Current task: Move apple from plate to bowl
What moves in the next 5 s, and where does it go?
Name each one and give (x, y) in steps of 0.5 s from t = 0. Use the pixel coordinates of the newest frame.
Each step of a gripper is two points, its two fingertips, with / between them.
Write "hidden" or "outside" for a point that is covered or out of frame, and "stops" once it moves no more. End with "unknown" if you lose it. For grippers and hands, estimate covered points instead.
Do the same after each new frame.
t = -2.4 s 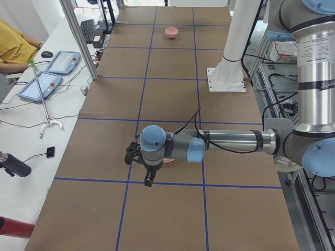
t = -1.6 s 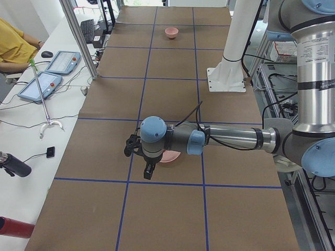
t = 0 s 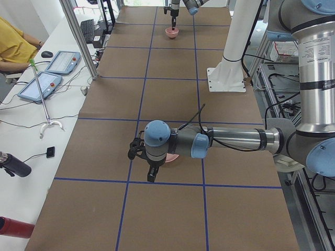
pink bowl: (172, 32) (171, 33) (166, 41) (163, 51) (165, 62) (166, 69) (166, 73) (165, 75) stops
robot's left gripper: (153, 178)/(159, 160) (154, 179)/(160, 161) (154, 180)/(160, 161) (155, 180)/(161, 162) (155, 181)/(161, 163) (155, 182)/(161, 163) (155, 182)/(161, 163) (155, 182)/(161, 163) (155, 180)/(161, 162) (144, 172)/(152, 155) (139, 167)/(149, 151)
robot's right gripper: (175, 32)/(174, 30) (172, 33)/(172, 32) (164, 38)/(164, 38) (165, 50)/(165, 50) (167, 61)/(167, 61) (169, 69)/(169, 69) (169, 73)/(169, 73) (169, 73)/(169, 73) (166, 72)/(168, 68) (156, 57)/(159, 53) (152, 37)/(152, 32)

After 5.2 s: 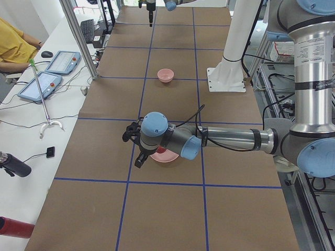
red apple: (160, 146) (160, 146) (160, 146) (160, 146) (160, 146) (160, 146) (160, 146) (160, 146) (160, 141) (159, 132) (160, 113)
robot's left gripper: (140, 164)/(151, 148) (141, 152)/(150, 139) (146, 147)/(154, 135) (151, 147)/(159, 135) (154, 148)/(162, 137) (156, 151)/(164, 140) (157, 154)/(165, 142) (158, 154)/(165, 143) (158, 152)/(164, 142) (155, 138)/(162, 129) (154, 118)/(158, 109)
robot's right gripper: (153, 28)/(153, 24) (162, 14)/(160, 9) (167, 11)/(165, 6) stops

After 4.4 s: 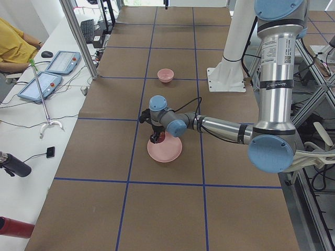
red apple: (159, 136) (160, 118) (161, 99) (163, 83) (165, 73) (165, 70) (165, 71) (165, 72) (165, 73) (166, 74) hidden
robot's left gripper: (156, 142)/(163, 133) (153, 123)/(159, 114) (157, 103)/(161, 94) (164, 88)/(166, 80) (167, 76)/(168, 69) (166, 75)/(166, 68) (164, 77)/(165, 70) (165, 77)/(166, 70) (164, 77)/(165, 70) (164, 76)/(165, 68) (163, 85)/(167, 77)

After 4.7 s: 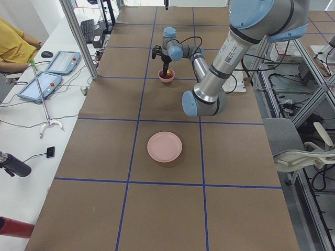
robot's left gripper: (165, 78)/(166, 69) (160, 90)/(165, 81) (150, 113)/(157, 102) (150, 147)/(158, 134) (154, 177)/(161, 159) (152, 179)/(159, 161) stops
robot's right gripper: (168, 12)/(166, 7) (168, 12)/(167, 7) (168, 11)/(167, 6) (167, 9)/(167, 4) (166, 4)/outside stops

